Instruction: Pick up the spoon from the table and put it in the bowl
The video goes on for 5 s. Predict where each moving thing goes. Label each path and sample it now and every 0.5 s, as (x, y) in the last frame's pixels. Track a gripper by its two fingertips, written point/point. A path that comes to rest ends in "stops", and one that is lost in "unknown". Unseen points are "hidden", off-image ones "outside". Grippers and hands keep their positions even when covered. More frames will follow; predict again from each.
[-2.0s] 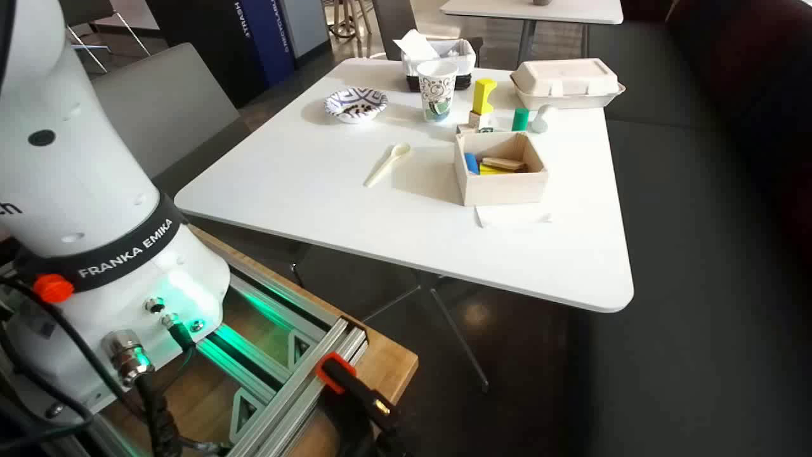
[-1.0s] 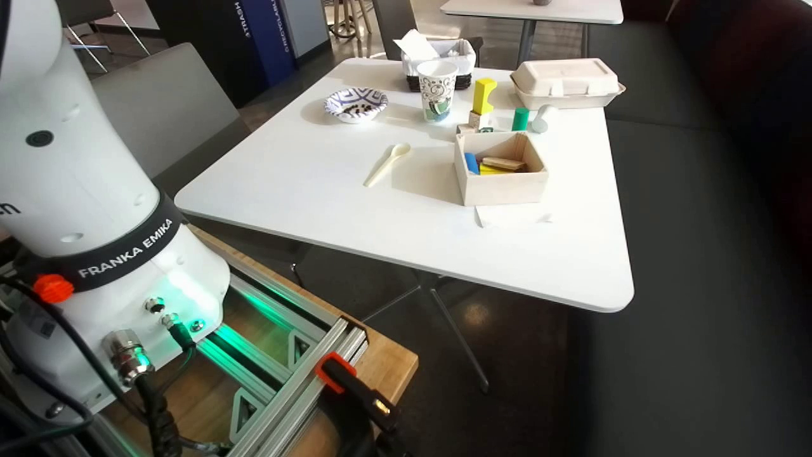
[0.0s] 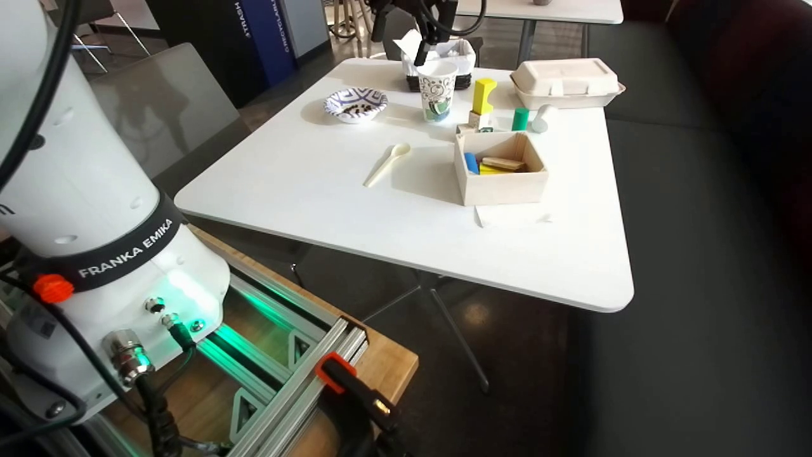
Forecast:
gripper: (418, 66)/(378, 44) (417, 83)/(379, 64) (412, 129)/(377, 111) (412, 140)/(376, 122) (412, 144)/(376, 126) stops

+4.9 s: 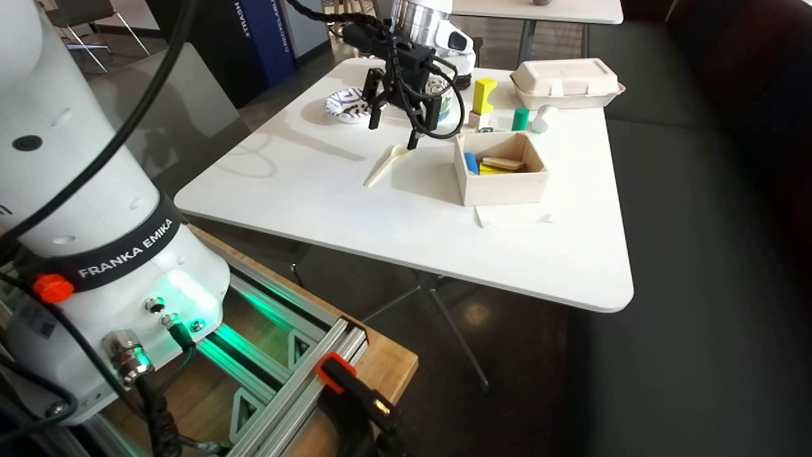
cream plastic spoon: (390, 163) (390, 163) (390, 163) (390, 163) (390, 163) (392, 163) (394, 164) (401, 169) (405, 170) stops
gripper: (411, 148)/(375, 130) (404, 152)/(369, 135) (388, 136)/(356, 124) (412, 128)/(376, 123) (414, 150)/(380, 144) (414, 162)/(382, 156) (403, 164)/(391, 162) (402, 166)/(392, 163) (410, 168)/(391, 164) (413, 168)/(390, 164) (422, 165)/(396, 162)

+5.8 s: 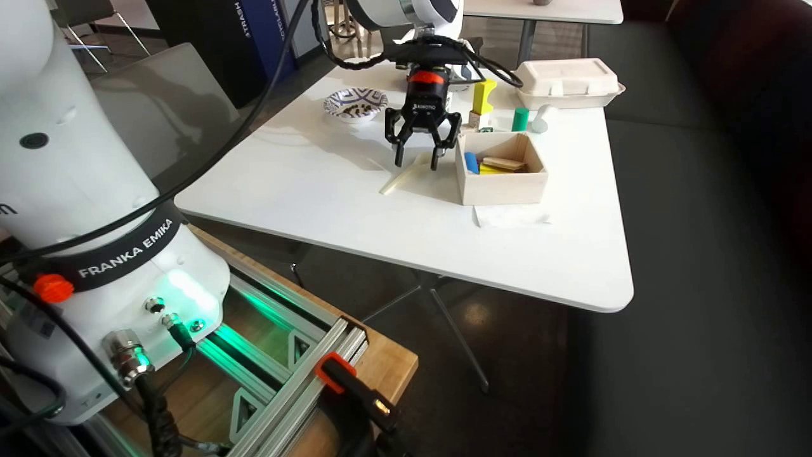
cream plastic spoon: (409, 171) (409, 171) (409, 171) (410, 172) (404, 173) (386, 169) (368, 152) (350, 134) (346, 112) (347, 91) (355, 92)
gripper: (434, 169)/(401, 166) (434, 173)/(397, 169) (427, 175)/(396, 171) (422, 176)/(402, 174) (415, 176)/(408, 175) (387, 175)/(381, 174) (361, 150)/(354, 150) (353, 133)/(346, 133) (350, 120)/(344, 120) (354, 92)/(348, 93) (361, 93)/(356, 94)

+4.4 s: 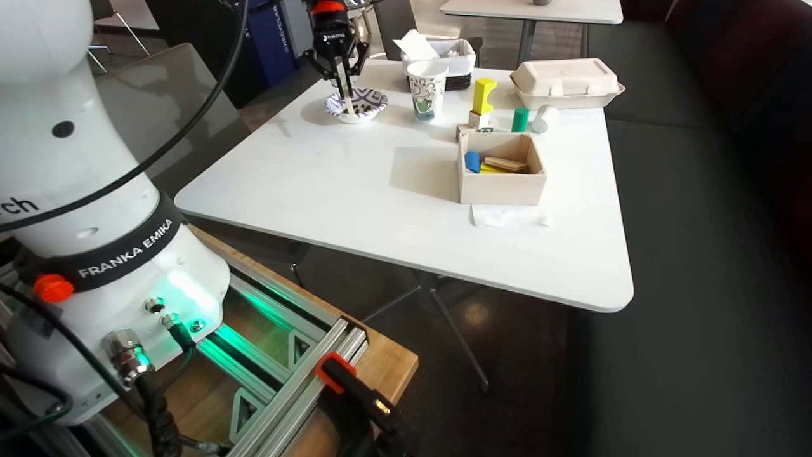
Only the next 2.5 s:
cream plastic spoon: (345, 93) (354, 90) (358, 99) (359, 106) stops
gripper: (353, 96)/(347, 97) (360, 91)/(354, 92) (366, 97)/(361, 98) (376, 91)/(353, 97) (383, 41)/(347, 52) (394, 51)/(352, 51)

